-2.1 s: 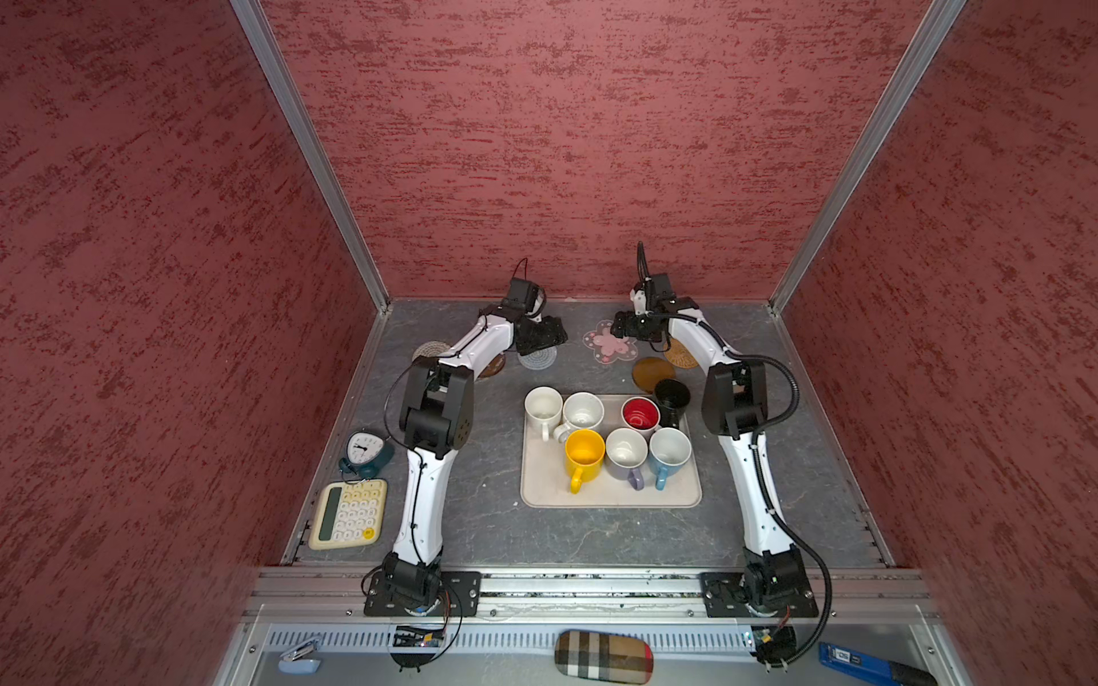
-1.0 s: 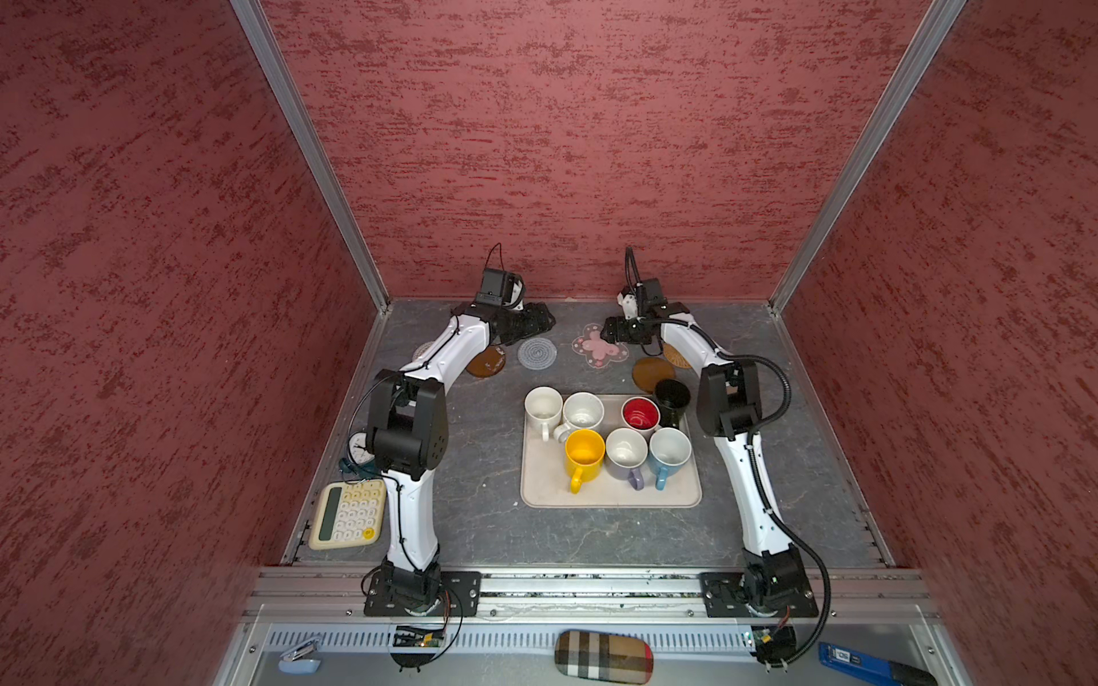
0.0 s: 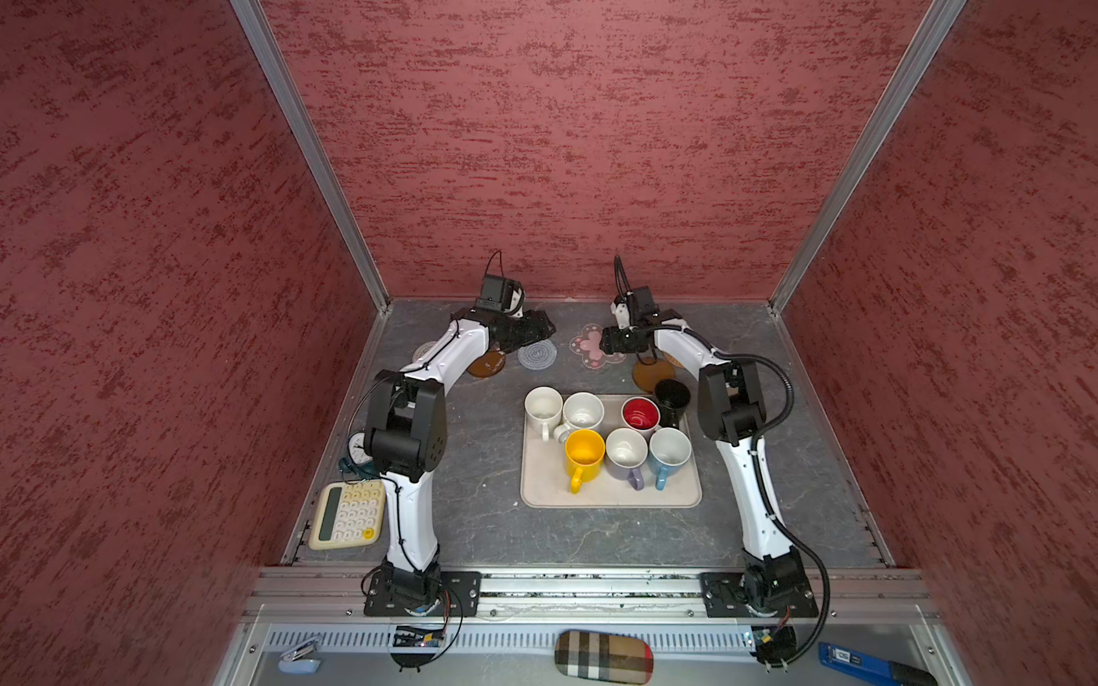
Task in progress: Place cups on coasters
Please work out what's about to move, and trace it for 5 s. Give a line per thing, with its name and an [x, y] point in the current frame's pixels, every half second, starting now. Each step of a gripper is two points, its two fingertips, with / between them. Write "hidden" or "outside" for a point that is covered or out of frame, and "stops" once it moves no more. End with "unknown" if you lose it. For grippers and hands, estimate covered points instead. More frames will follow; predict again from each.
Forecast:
robot's left gripper: [528, 339]/[554, 329] [528, 340]/[554, 330] [528, 340]/[554, 330] [531, 338]/[557, 328] [531, 338]/[557, 328] [532, 338]/[559, 328] [532, 336]/[559, 326] [540, 328]/[567, 319] [546, 317]/[573, 309] stops
robot's right gripper: [602, 346]/[623, 345] [606, 351]/[622, 347] [616, 360]/[630, 355] [616, 358]/[635, 353] [599, 341]/[626, 336] [597, 346]/[622, 340] [597, 350]/[623, 344] [611, 331]/[634, 328] [643, 363]/[679, 362] stops

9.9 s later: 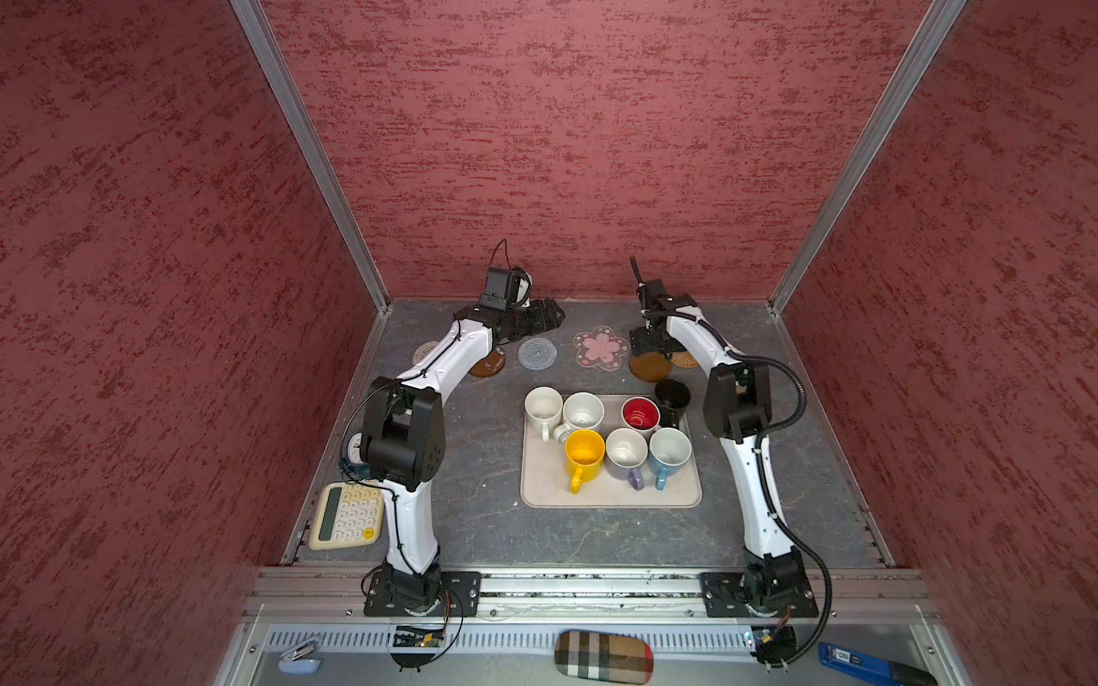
paw-shaped cork coaster: hidden hidden [734, 388] [734, 388] [734, 388] [735, 388] [738, 388] [746, 376] [748, 364] stops
robot's left gripper: [535, 324]/[564, 315] [536, 321]/[566, 312] [543, 327]/[574, 319] [542, 324]/[574, 317] [545, 330]/[577, 323] [556, 320]/[588, 314] [564, 322]/[595, 317] [563, 324]/[595, 319] [559, 319]/[590, 312] [555, 317]/[587, 310] [531, 344]/[563, 335]
robot's right gripper: [643, 351]/[677, 347] [660, 336]/[682, 336] [682, 341]/[698, 343] [691, 350]/[707, 353] [695, 350]/[721, 355] [714, 372]/[731, 376] [726, 388]/[736, 392] [737, 375]/[746, 378] [740, 357]/[749, 360] [738, 344]/[749, 348] [678, 331]/[698, 335]

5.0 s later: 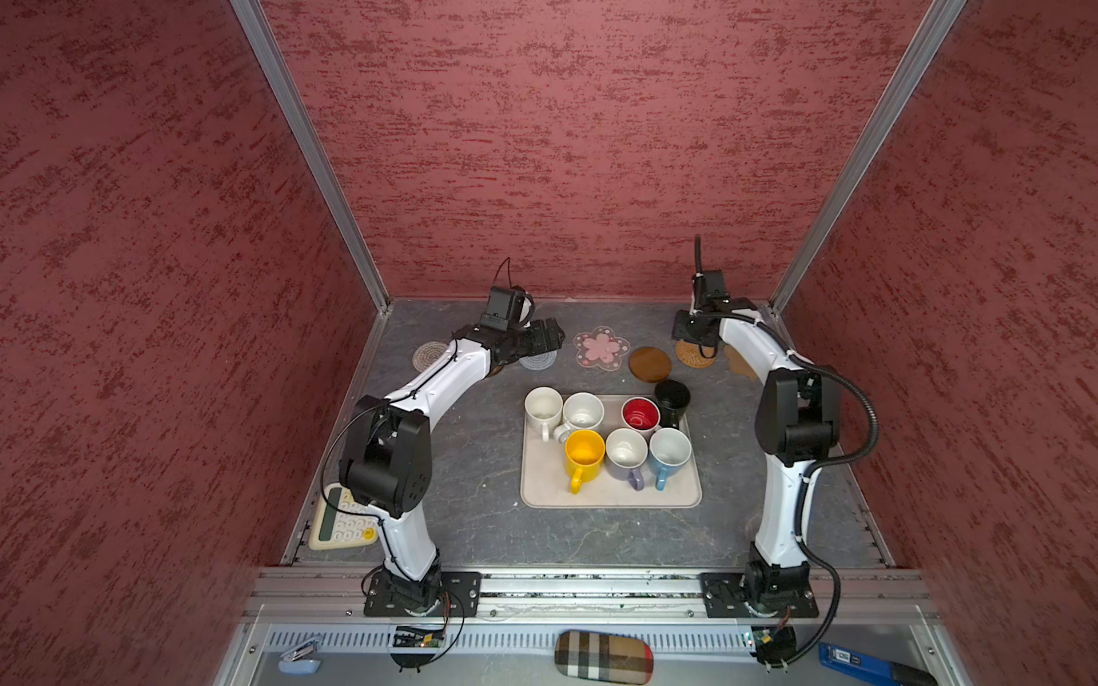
robot's left gripper: [531, 344]/[563, 335] [511, 369]/[544, 358] [497, 361]/[528, 346] [500, 347]/[531, 331] [502, 348]/[532, 332] [503, 346]/[533, 331] [504, 348]/[534, 332] [494, 323]/[530, 309] [508, 371]/[544, 369] [515, 447]/[548, 448] [525, 438]/[553, 437]
robot's right gripper: [678, 331]/[698, 335] [639, 360]/[671, 362] [628, 365]/[660, 362] [632, 365]/[662, 360] [631, 369]/[663, 363] [637, 363]/[665, 357] [640, 357]/[670, 352] [635, 339]/[667, 336] [639, 340]/[671, 341] [638, 361]/[668, 366] [644, 367]/[673, 373]

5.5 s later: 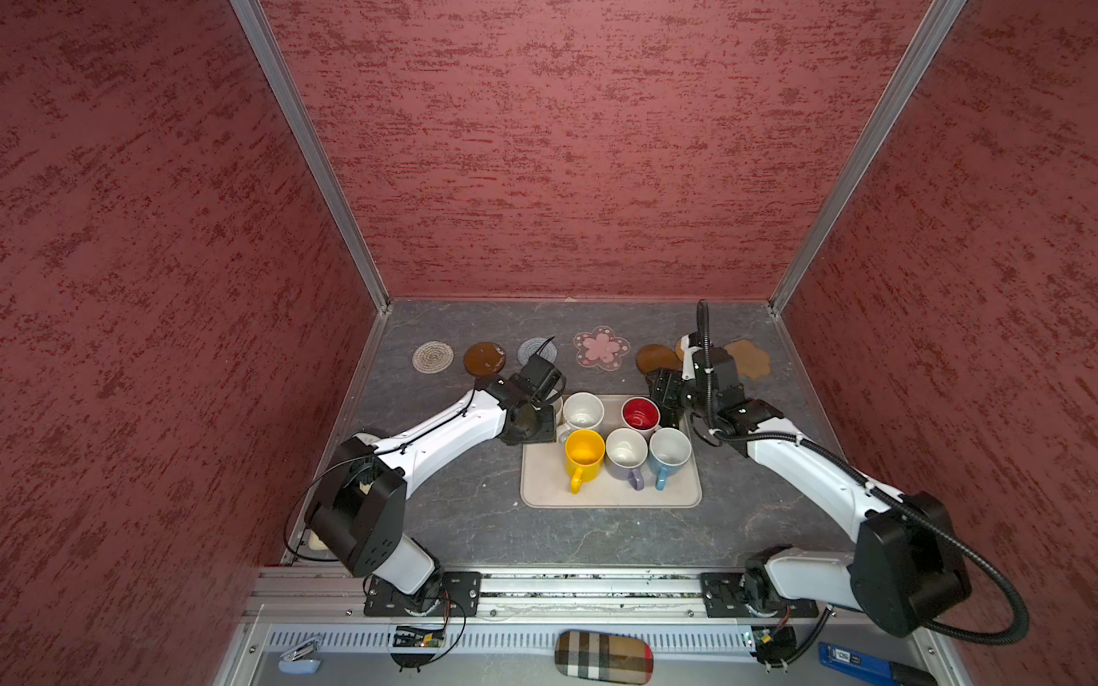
cream white mug: [544, 410] [544, 410] [544, 410] [544, 410] [544, 403] [524, 368] [490, 354] [458, 336] hidden hidden hidden
robot's left gripper: [527, 436]/[551, 434] [523, 433]/[540, 433] [524, 434]/[536, 435] [532, 436]/[537, 436] [532, 433]/[538, 433] [517, 395]/[523, 394] [484, 385]/[489, 383] [457, 355]/[462, 353] [430, 343]/[435, 341] [427, 350]/[431, 348] [429, 360]/[433, 358]
robot's right gripper: [647, 376]/[675, 381] [647, 375]/[676, 380] [647, 375]/[675, 380] [646, 377]/[674, 382] [637, 376]/[672, 381] [641, 372]/[676, 375] [642, 376]/[677, 380] [630, 382]/[665, 384] stops

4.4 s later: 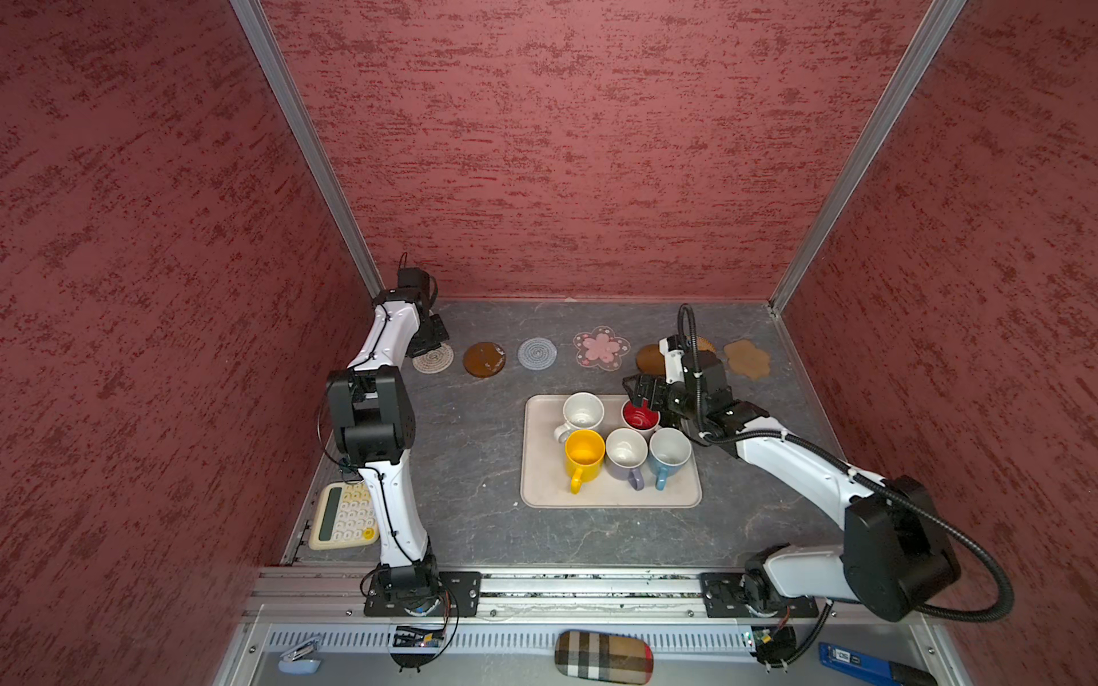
robot's left gripper: [426, 349]/[431, 347] [429, 360]/[433, 358] [430, 360]/[435, 358] [431, 360]/[435, 358] [431, 361]/[436, 359] [427, 361]/[441, 355] [416, 353]/[445, 341] [467, 325]/[494, 320] [527, 353]/[551, 357] [553, 407]/[567, 413] [557, 425]/[569, 432]

